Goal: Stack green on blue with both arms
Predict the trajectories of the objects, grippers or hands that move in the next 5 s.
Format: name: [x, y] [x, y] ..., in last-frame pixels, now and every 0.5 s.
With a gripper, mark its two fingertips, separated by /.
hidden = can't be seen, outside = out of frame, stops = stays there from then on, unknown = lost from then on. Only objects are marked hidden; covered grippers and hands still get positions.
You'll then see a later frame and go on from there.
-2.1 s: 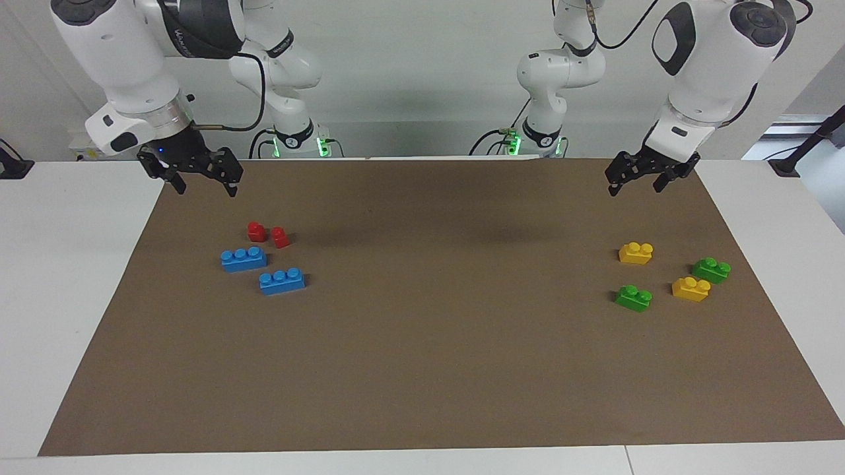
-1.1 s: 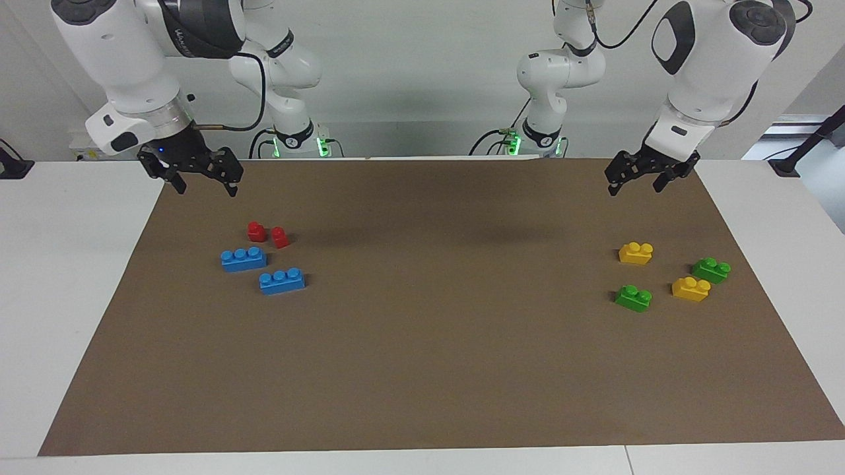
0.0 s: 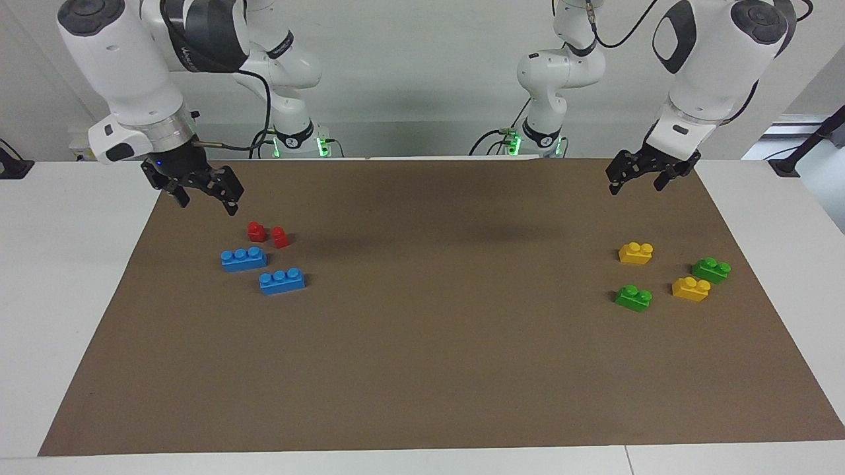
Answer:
robot's left gripper: [617, 191]/[657, 186] [618, 205]/[650, 191] [622, 221]/[638, 197] [627, 243]/[635, 214] [632, 267]/[635, 237] [643, 287]/[643, 256] [644, 306]/[643, 274] [645, 314]/[645, 283] [650, 320]/[649, 289] stops
robot's right gripper: [191, 208]/[235, 216] [211, 223]/[249, 236] [230, 225]/[255, 247] [242, 240]/[251, 270] [255, 245]/[257, 278] [258, 249]/[256, 283] [259, 259]/[259, 293] [261, 268]/[261, 301] [266, 268]/[267, 299] [270, 273]/[271, 301] [275, 281]/[275, 295]

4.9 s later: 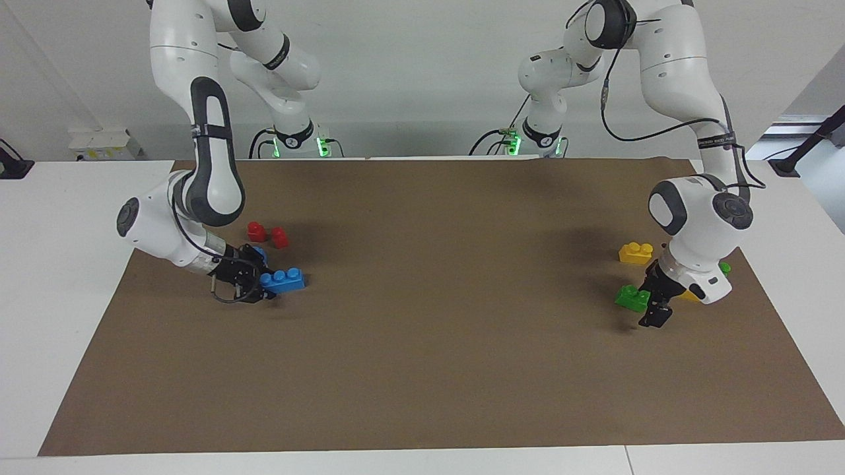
blue toy brick: [281, 281] [301, 281] [384, 260] [426, 258] [437, 256] [442, 260] stops
green toy brick: [634, 298] [634, 298] [632, 300] [631, 299] [626, 290] [553, 260] [504, 248] [473, 241] [462, 241] [458, 242] [453, 240]
robot's left gripper: [646, 323]/[645, 293] [646, 323]/[645, 294] [641, 316]/[641, 304] [639, 314]/[639, 303] [622, 294]/[623, 282] [564, 276]/[565, 264] [512, 267]/[513, 255] [483, 256]/[484, 245] [472, 255]/[472, 244] [467, 255]/[467, 245] [463, 256]/[463, 246]
robot's right gripper: [274, 278]/[274, 297] [291, 281]/[291, 293] [374, 259]/[375, 271] [417, 256]/[417, 267] [432, 254]/[431, 265] stops

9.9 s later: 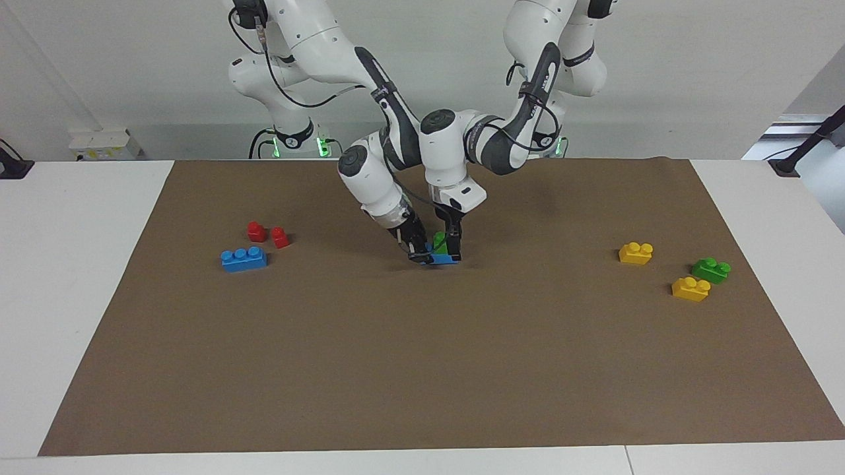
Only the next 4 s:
robot's left gripper: [457, 260]/[457, 236] [456, 259]/[457, 235] [486, 270]/[486, 245] [514, 281]/[515, 253] [536, 288]/[538, 259] [562, 286]/[572, 257] [587, 271]/[606, 245] [613, 238]/[648, 222] [631, 185]/[673, 178]
robot's right gripper: [430, 252]/[431, 262] [426, 247]/[428, 269] [401, 249]/[406, 277] [327, 250]/[349, 269] [246, 221]/[285, 228] [219, 185]/[263, 187] [200, 177]/[246, 178] stops

